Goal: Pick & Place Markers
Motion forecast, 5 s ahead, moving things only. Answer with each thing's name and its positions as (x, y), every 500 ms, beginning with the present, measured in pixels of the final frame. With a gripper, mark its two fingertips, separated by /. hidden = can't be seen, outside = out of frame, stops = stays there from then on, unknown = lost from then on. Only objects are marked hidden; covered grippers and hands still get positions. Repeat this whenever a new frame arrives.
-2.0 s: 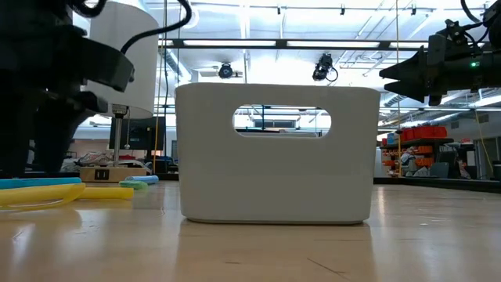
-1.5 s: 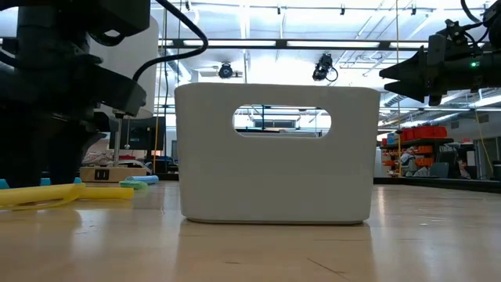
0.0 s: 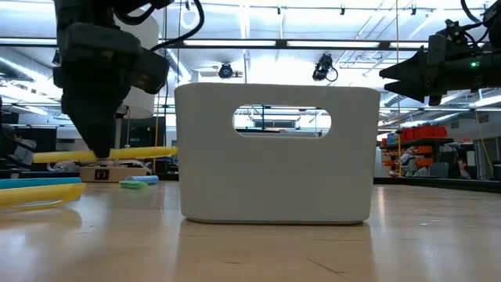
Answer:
yellow marker: (106, 154) (124, 123) (142, 92) (163, 70) (195, 85) (227, 99) (243, 110) (250, 127) hidden hidden hidden
robot's left gripper: (105, 156)/(106, 155) (119, 133)/(121, 132) (130, 72)/(134, 71) (165, 78)/(168, 77) (201, 105)/(204, 105) (238, 110)/(240, 109) (240, 107)/(243, 106) (249, 121)/(251, 120) (245, 154)/(247, 153) (248, 162)/(250, 162) (243, 163)/(257, 160)

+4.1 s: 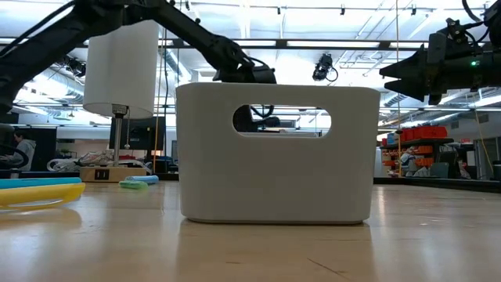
robot's left gripper: (246, 158)/(248, 158) (247, 163)/(251, 162) (242, 163)/(258, 160) (248, 152)/(264, 148) (241, 127)/(257, 124) (242, 105)/(255, 101) (236, 96)/(248, 91) (240, 83)/(251, 76) (200, 62)/(208, 55) (126, 52)/(135, 46) (74, 34)/(89, 27)

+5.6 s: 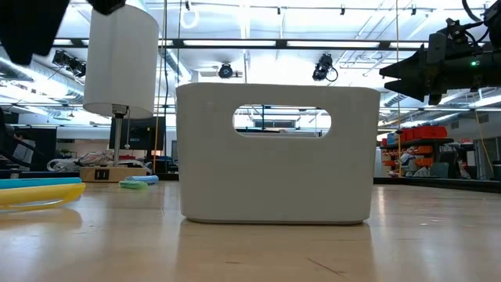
yellow marker with clip: (30, 196) (30, 196) (30, 196) (30, 196) (30, 196) (31, 196) (33, 154) (30, 95) (36, 63) (52, 44) (88, 33)
robot's left gripper: (27, 63)/(45, 53) outside/(1, 113) outside outside outside outside outside outside outside (40, 54)/(45, 52) (86, 38)/(90, 36)

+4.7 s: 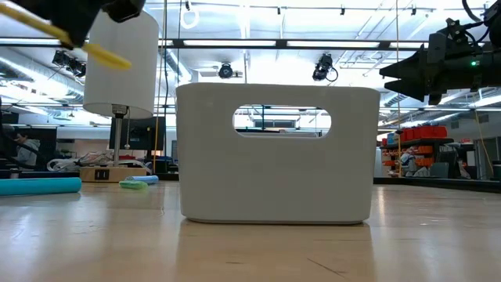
yellow marker with clip: (63, 36) (104, 31) (152, 63) hidden hidden (246, 122) hidden hidden hidden hidden hidden
robot's left gripper: (72, 47)/(76, 45) (108, 40)/(112, 39) (152, 67)/(156, 66) (199, 89)/(202, 88) (238, 99)/(240, 98) (245, 117)/(247, 116) (248, 147)/(250, 147) (247, 159)/(250, 159) (245, 165)/(247, 164) (243, 172)/(252, 171) (243, 172)/(258, 170)

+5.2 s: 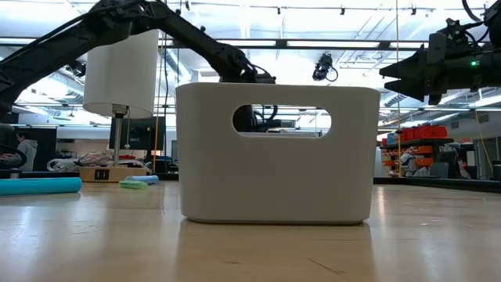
robot's left gripper: (244, 164)/(259, 162) (245, 122)/(258, 119) (248, 94)/(260, 90) (206, 80)/(218, 80) (148, 75)/(158, 77) (86, 73)/(97, 74) (31, 62)/(42, 60) (11, 102)/(28, 102) (2, 175)/(23, 174) (1, 194)/(21, 196) (4, 195)/(21, 196)

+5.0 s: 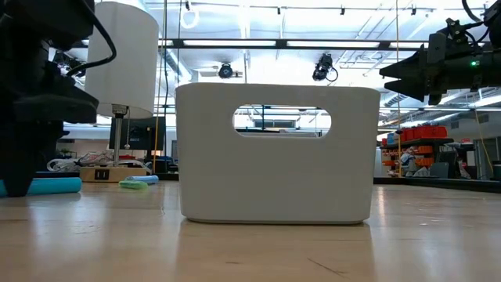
teal marker: (31, 186) (38, 161) (51, 107) (80, 38) (126, 27) (169, 43) (194, 59) (218, 74) hidden hidden hidden
robot's left gripper: (4, 195)/(21, 196) (20, 190)/(28, 189) (50, 116)/(59, 113) (80, 46)/(90, 43) (117, 31)/(127, 27) (187, 57)/(196, 54) (237, 84)/(245, 81) (235, 101)/(241, 99) (232, 118)/(239, 117) (231, 144)/(239, 143) (237, 171)/(244, 171)

